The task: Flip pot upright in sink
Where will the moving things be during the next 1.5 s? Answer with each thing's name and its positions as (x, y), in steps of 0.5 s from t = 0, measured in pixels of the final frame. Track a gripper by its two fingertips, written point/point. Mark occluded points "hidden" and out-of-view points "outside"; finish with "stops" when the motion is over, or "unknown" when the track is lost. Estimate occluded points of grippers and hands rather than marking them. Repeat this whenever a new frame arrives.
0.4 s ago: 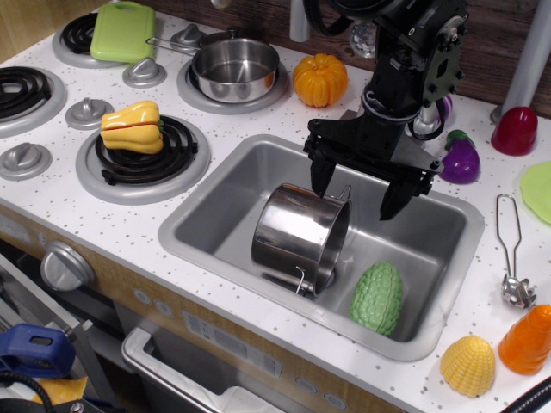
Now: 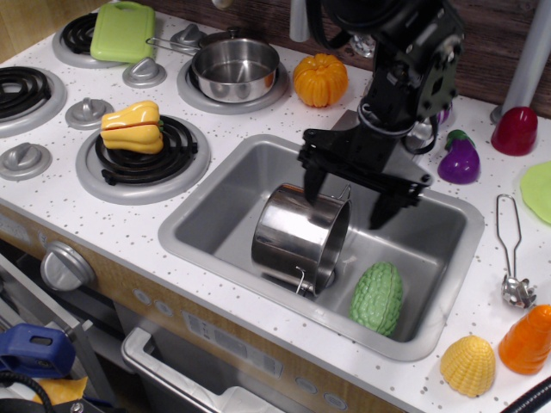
black gripper: (310, 204)/(372, 229) (315, 202)/(370, 239) (304, 202)/(352, 242) (293, 197)/(328, 231)

